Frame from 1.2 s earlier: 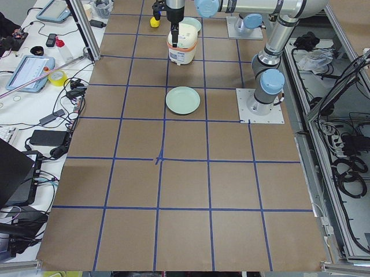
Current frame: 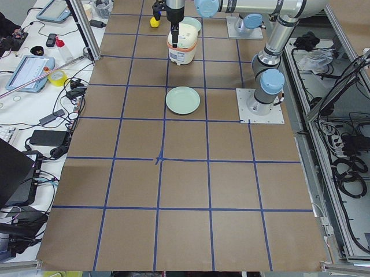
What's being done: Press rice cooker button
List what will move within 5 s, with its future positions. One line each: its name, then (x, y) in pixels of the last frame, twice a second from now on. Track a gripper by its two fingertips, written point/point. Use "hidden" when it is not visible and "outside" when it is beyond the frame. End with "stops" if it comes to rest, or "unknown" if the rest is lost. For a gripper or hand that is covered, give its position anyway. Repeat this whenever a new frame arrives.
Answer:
right gripper: outside outside outside (183, 17)/(183, 16) (184, 21)/(184, 21) (184, 25)/(184, 25) (183, 23)/(183, 22) (183, 18)/(183, 18) (182, 14)/(182, 13) outside outside

